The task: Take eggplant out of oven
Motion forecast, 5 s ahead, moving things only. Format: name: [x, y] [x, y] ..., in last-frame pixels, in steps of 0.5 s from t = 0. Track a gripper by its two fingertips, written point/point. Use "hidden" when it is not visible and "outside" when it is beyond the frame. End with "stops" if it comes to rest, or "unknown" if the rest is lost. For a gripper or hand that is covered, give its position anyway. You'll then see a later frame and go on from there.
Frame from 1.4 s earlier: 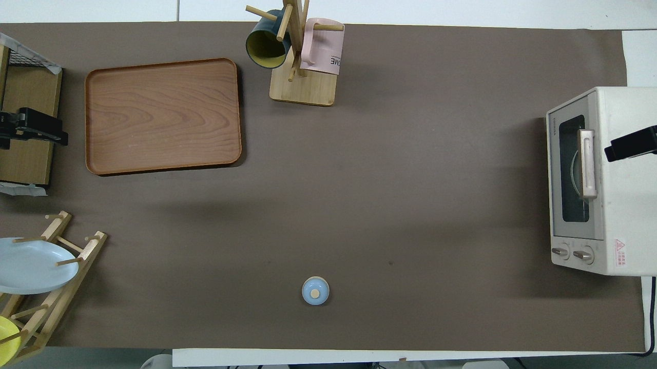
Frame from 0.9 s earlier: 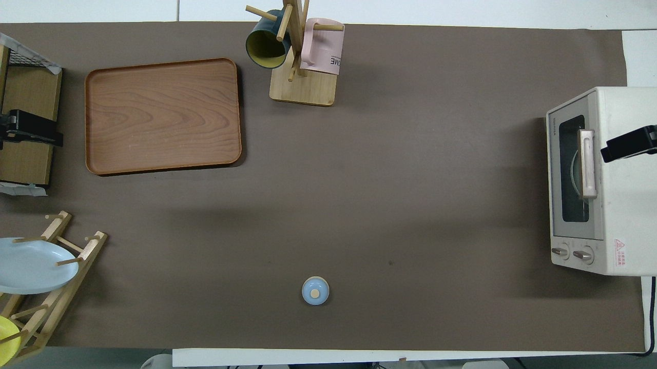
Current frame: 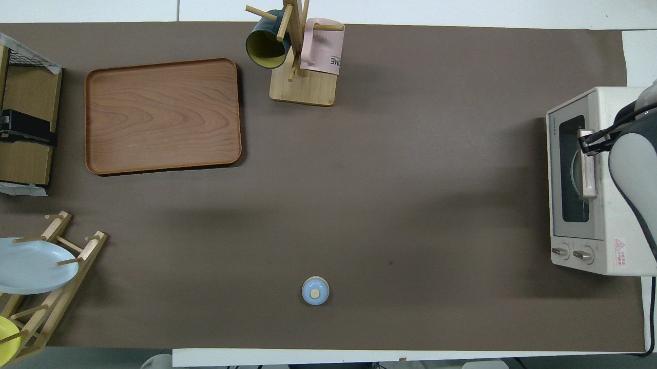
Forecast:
toaster oven door: [575, 166] [574, 166] [539, 169] [524, 173] [516, 174] stops
pale green plate: hidden hidden hidden hidden hidden hidden [566, 164] hidden [334, 182] [316, 188] [316, 188]
dark purple eggplant: hidden hidden hidden hidden hidden hidden hidden hidden [340, 181] [322, 186] [322, 186]
robot's left gripper: [49, 140]/outside [49, 140]/outside [49, 140]/outside [49, 141]/outside [49, 141]/outside [49, 141]/outside [49, 141]/outside [43, 141]/outside [18, 146]/outside [87, 156]/[37, 165] [282, 162]/[244, 173]
robot's right gripper: [589, 151]/[589, 151] [582, 155]/[581, 155] [514, 158]/[513, 158] [470, 157]/[469, 157] [511, 155]/[489, 158] [543, 171]/[520, 173] [537, 172]/[534, 173] [433, 167]/[432, 167] [296, 183]/[295, 183] [304, 151]/[285, 149] [447, 149]/[446, 149]

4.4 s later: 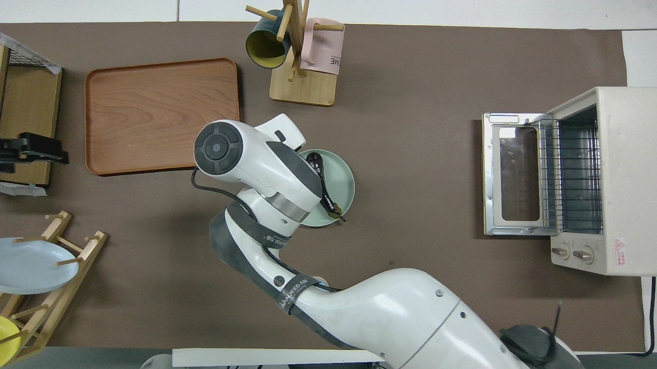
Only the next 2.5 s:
toaster oven door: [516, 174] [516, 174] [516, 174] [529, 172] [562, 167] [575, 166]
dark purple eggplant: [322, 186] [322, 186] [322, 186] [284, 168] [194, 132] [167, 128]
robot's left gripper: [63, 158]/[12, 167] [256, 157]/[217, 168] [334, 168]/[304, 176] [289, 140]/[274, 145] [168, 108]/[152, 108] [150, 100]/[109, 103]
robot's right gripper: [290, 164]/[276, 163] [436, 142]/[434, 143] [477, 165]/[477, 165] [489, 164]/[489, 164] [595, 162]/[590, 163] outside/[612, 152]

